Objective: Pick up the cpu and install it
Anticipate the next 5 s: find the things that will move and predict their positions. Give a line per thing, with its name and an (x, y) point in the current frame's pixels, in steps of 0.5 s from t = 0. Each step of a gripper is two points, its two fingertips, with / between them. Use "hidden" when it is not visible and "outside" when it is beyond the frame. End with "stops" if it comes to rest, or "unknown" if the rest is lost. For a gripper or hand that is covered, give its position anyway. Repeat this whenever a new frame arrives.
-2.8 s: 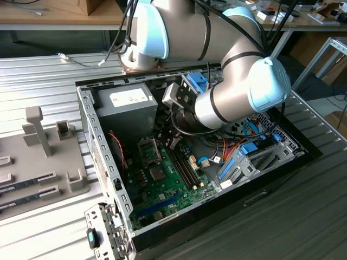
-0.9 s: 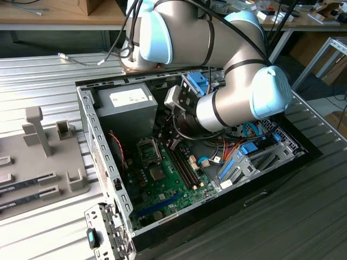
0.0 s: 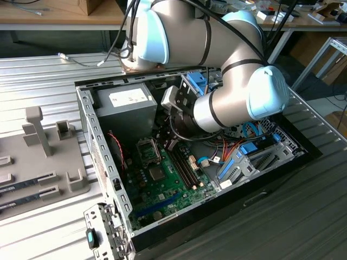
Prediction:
gripper: (153, 135)/(153, 135) (154, 133)/(154, 133) (154, 134)/(154, 134) (155, 137)/(155, 137) (155, 138)/(155, 138) (157, 141)/(157, 141) (160, 142)/(160, 143) (160, 143)/(160, 143) (160, 142)/(160, 142) (158, 139)/(158, 139) (156, 137)/(156, 137)

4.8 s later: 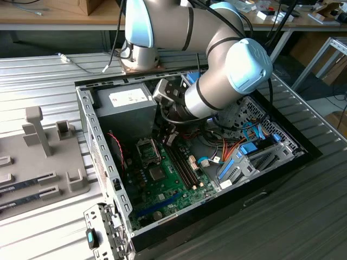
gripper: (156, 137)/(156, 137) (155, 137)/(155, 138) (155, 136)/(155, 137) (155, 136)/(155, 136) (155, 136)/(155, 136) (154, 137)/(154, 137) (153, 137)/(153, 137) (152, 137)/(152, 137) (152, 133)/(152, 134) (151, 131)/(151, 132) (152, 130)/(152, 130)

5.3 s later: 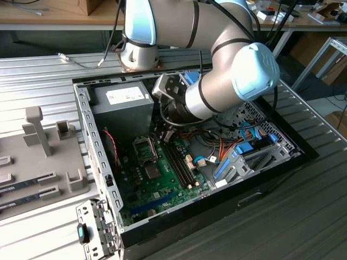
gripper: (153, 129)/(153, 129) (153, 130)/(153, 130) (154, 134)/(154, 134) (151, 133)/(151, 134) (151, 132)/(151, 132) (151, 131)/(151, 131) (152, 130)/(152, 130) (154, 131)/(154, 131) (155, 133)/(155, 134) (159, 135)/(159, 135) (163, 136)/(163, 136)

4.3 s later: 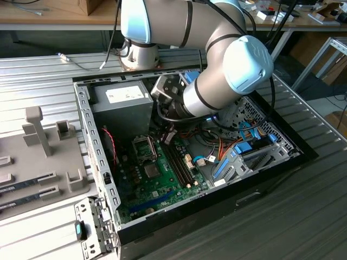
gripper: (157, 134)/(157, 135) (163, 136)/(162, 136) (163, 136)/(163, 136) (164, 140)/(164, 140) (162, 138)/(162, 138) (157, 134)/(157, 134) (154, 134)/(154, 134) stops

